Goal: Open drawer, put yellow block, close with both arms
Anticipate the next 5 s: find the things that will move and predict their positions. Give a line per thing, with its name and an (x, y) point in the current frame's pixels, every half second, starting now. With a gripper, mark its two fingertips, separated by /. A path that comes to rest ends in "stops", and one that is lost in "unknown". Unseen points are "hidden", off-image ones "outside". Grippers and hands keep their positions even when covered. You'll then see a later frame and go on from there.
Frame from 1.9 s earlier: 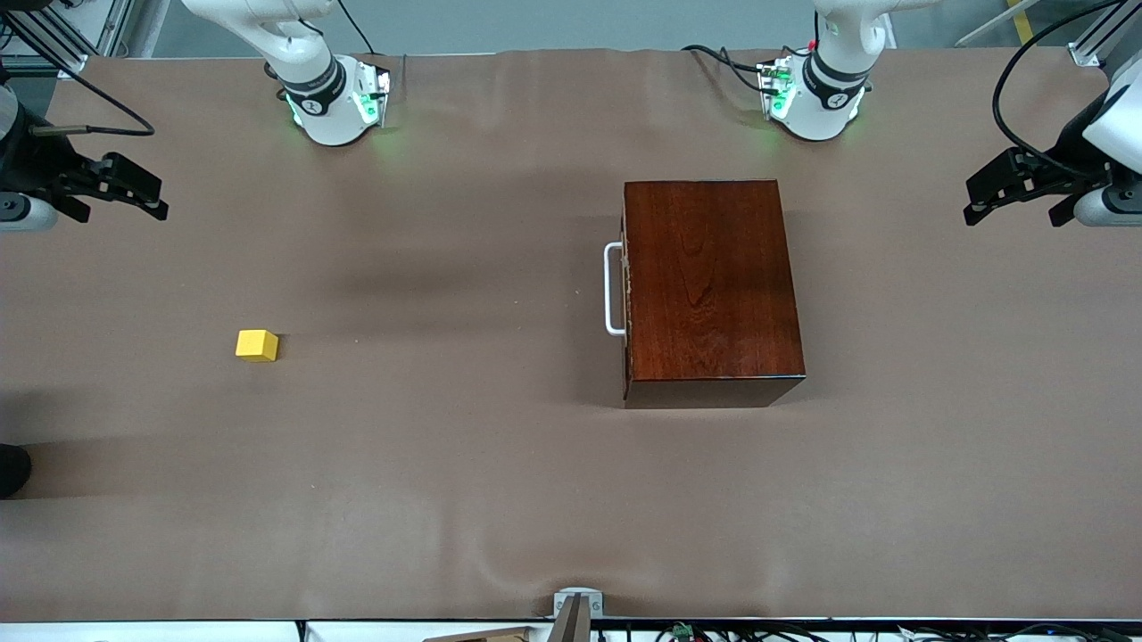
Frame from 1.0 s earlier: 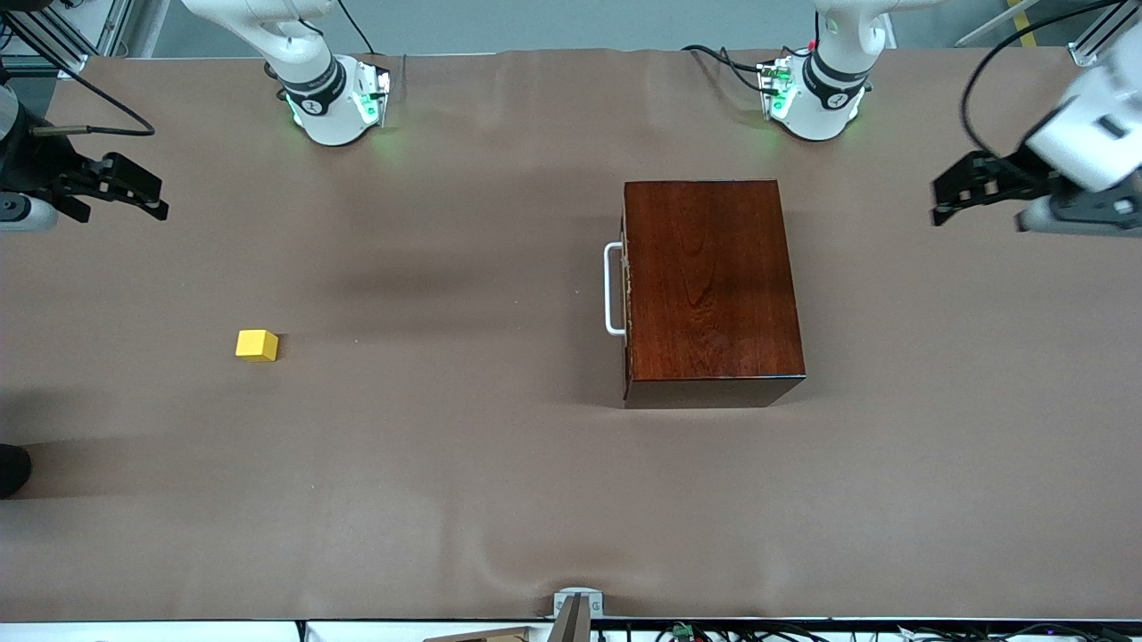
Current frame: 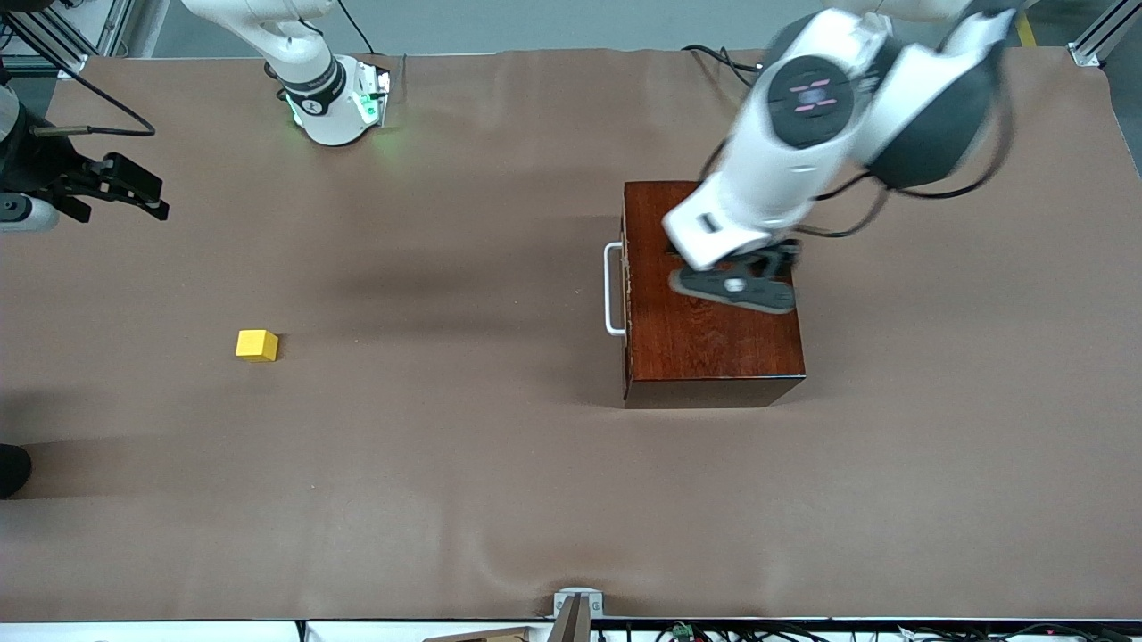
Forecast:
wooden drawer with white handle: (698, 291) (698, 291) (698, 291) (698, 291) (698, 291) (683, 291) (664, 291) (642, 292) (625, 292) (608, 292) (608, 292)
robot's left gripper: (690, 264)/(755, 278) (591, 277)/(651, 282) (555, 284)/(607, 281) (564, 292)/(613, 285) (565, 294)/(613, 287) (545, 297)/(593, 291) (526, 299)/(574, 291) (506, 299)/(556, 292) (490, 296)/(539, 293) (470, 294)/(520, 294) (469, 297)/(519, 295)
robot's right gripper: (92, 215)/(164, 213) (92, 215)/(164, 213) (92, 215)/(164, 213) (93, 215)/(164, 213) (93, 215)/(164, 213) (93, 214)/(165, 212) (91, 214)/(162, 213) (78, 222)/(151, 220) (78, 230)/(150, 229) (90, 248)/(160, 249) (105, 263)/(172, 264)

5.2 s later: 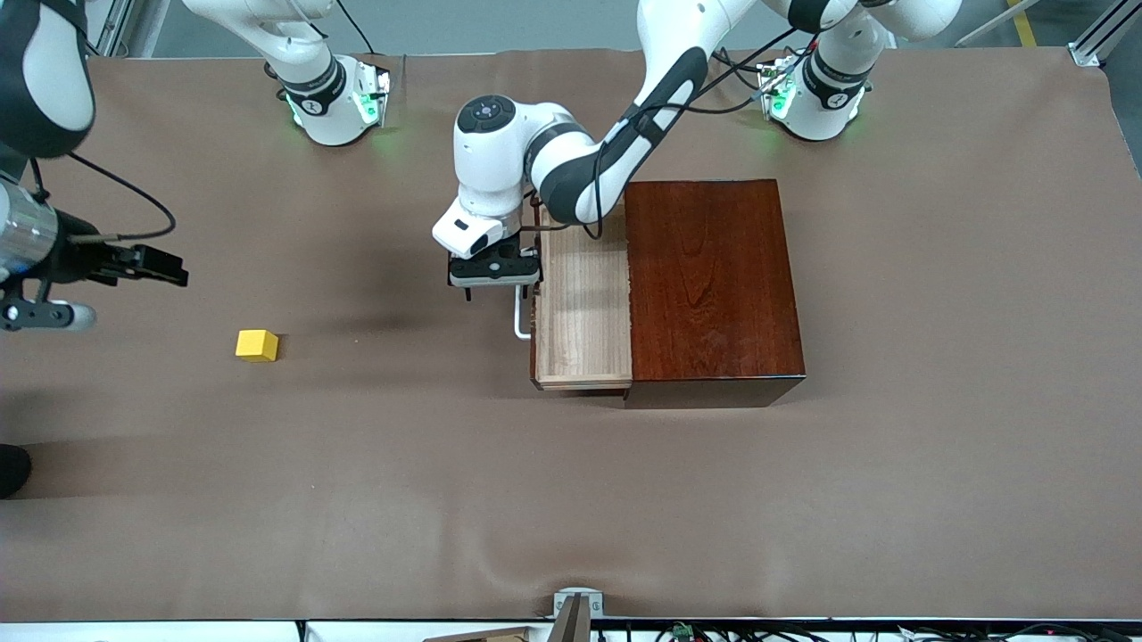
yellow block: (257, 346) (257, 346) (257, 346) (257, 346) (257, 346) (257, 346) (257, 346) (257, 346) (256, 343) (259, 340) (276, 329)
robot's left gripper: (470, 297)/(521, 294) (488, 272)/(542, 265) (605, 263)/(672, 252) (751, 286)/(824, 267) (862, 289)/(941, 271) (892, 274)/(971, 258) (946, 259)/(1025, 243) (963, 238)/(1043, 226) (961, 231)/(1041, 222) (953, 230)/(1032, 223) (964, 231)/(1043, 226)
robot's right gripper: (119, 279)/(183, 280) (135, 301)/(196, 303) (145, 323)/(201, 328) (169, 340)/(220, 346) (190, 348)/(238, 354) (209, 351)/(255, 356) (220, 346)/(264, 349) (237, 345)/(272, 347) (241, 345)/(267, 345) (239, 342)/(267, 343) (259, 328)/(288, 334)

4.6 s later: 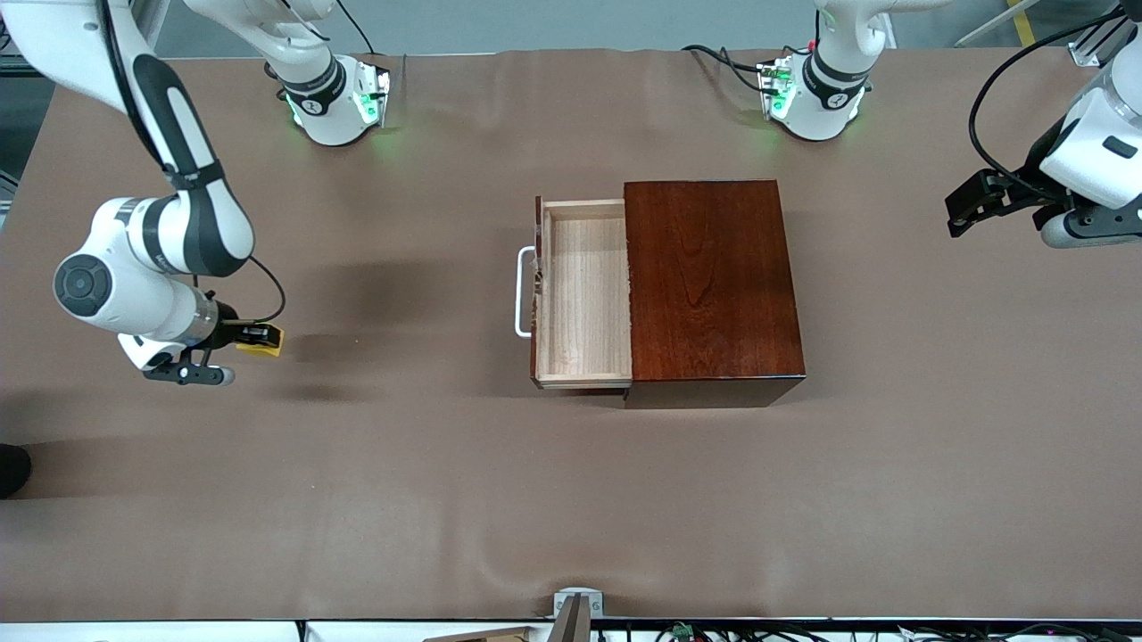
yellow block: (260, 339) (282, 326) (326, 306) (387, 284) (451, 262) (500, 252) (542, 251) (560, 260) (567, 267) (573, 274) (575, 275)
robot's left gripper: (954, 231)/(1034, 224) (966, 232)/(1046, 226) (964, 235)/(1043, 230) (961, 235)/(1042, 231) (960, 237)/(1041, 232) (960, 238)/(1040, 235) (956, 237)/(1037, 236) (954, 237)/(1035, 236) (952, 238)/(1032, 237) (948, 237)/(1027, 237) (920, 230)/(998, 234)
robot's right gripper: (245, 339)/(273, 341) (265, 325)/(293, 332) (297, 304)/(325, 318) (375, 279)/(401, 299) (441, 249)/(463, 273) (484, 248)/(500, 276) (531, 243)/(544, 271) (553, 251)/(562, 280) (559, 262)/(565, 291) (567, 262)/(574, 290) (566, 256)/(577, 298)

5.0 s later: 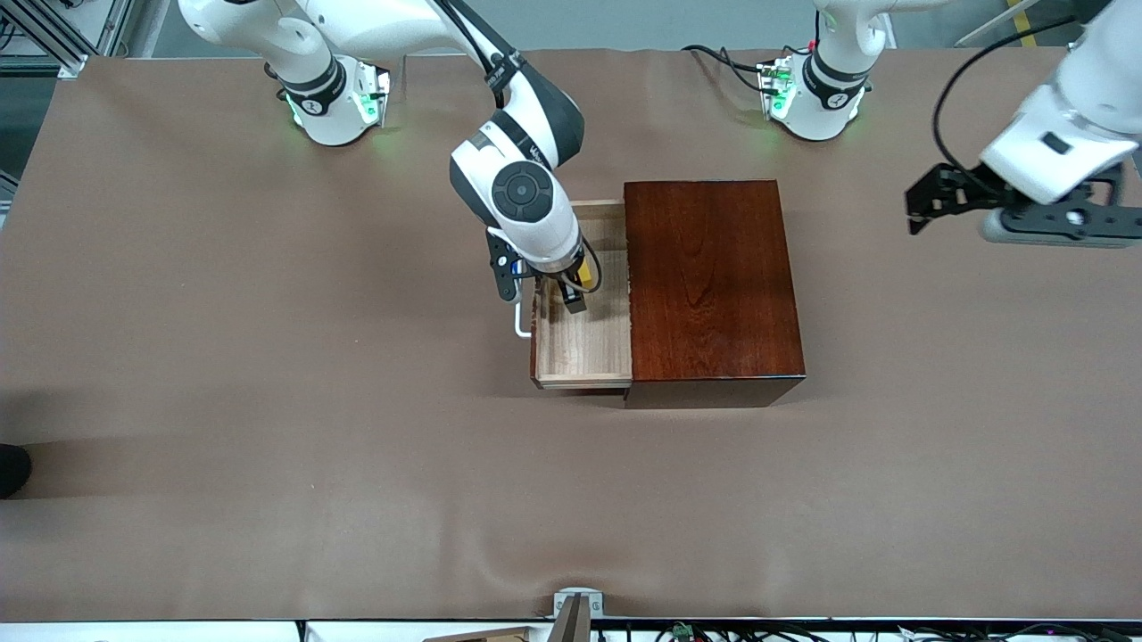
yellow block: (575, 275) (575, 275) (575, 275) (575, 275) (575, 275) (575, 275) (575, 275) (575, 275) (579, 274) (596, 273) (628, 273)
wooden drawer with white handle: (608, 292) (608, 292) (608, 292) (608, 292) (608, 292) (608, 292) (608, 292) (608, 292) (612, 292) (631, 292) (664, 291)
robot's left gripper: (914, 229)/(993, 233) (839, 231)/(912, 240) (727, 231)/(794, 235) (616, 246)/(675, 234) (550, 264)/(600, 242) (492, 284)/(533, 254) (473, 309)/(504, 275) (475, 310)/(502, 278) (482, 312)/(510, 280) (509, 315)/(535, 279) (543, 315)/(565, 274)
robot's right gripper: (565, 255)/(577, 299) (558, 256)/(571, 305) (536, 280)/(547, 334) (488, 294)/(505, 350) (419, 312)/(443, 367) (359, 309)/(391, 362) (297, 294)/(341, 337) (213, 270)/(268, 301) (136, 255)/(208, 263) (104, 248)/(176, 247) (103, 232)/(174, 223)

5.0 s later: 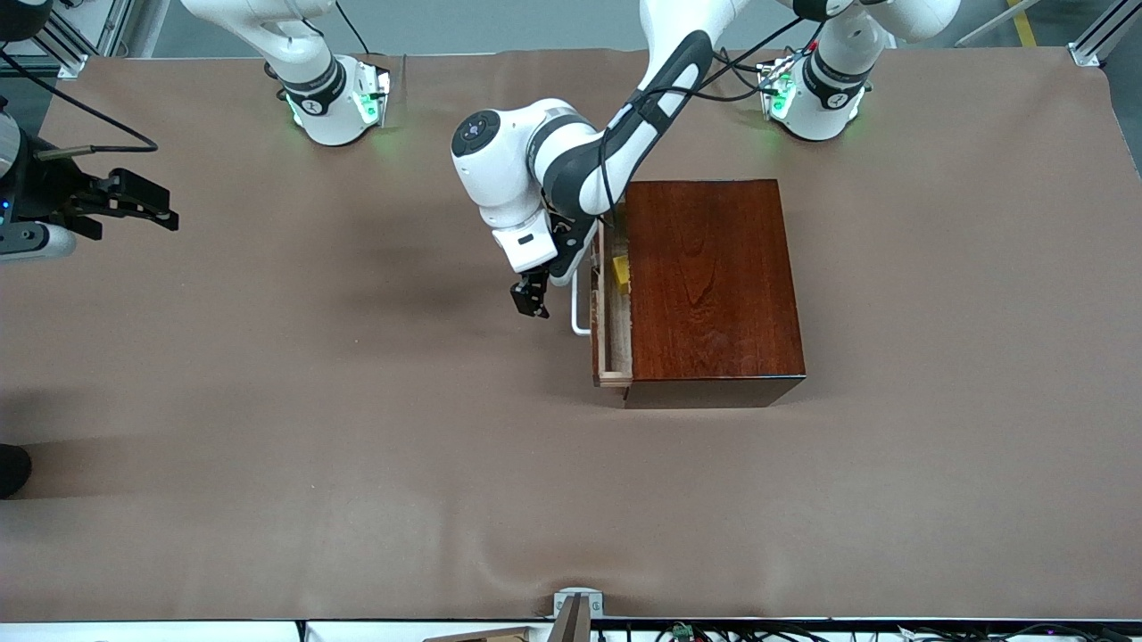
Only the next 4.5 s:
wooden drawer with white handle: (666, 291) (689, 291) stops
robot's left gripper: (544, 314)/(566, 274) (573, 314)/(591, 271) (582, 315)/(599, 271) (547, 305)/(577, 267) (565, 289)/(617, 258) (674, 296)/(736, 270) (857, 292)/(929, 272) (964, 279)/(1044, 270) (1005, 244)/(1088, 249) (984, 205)/(1065, 210)

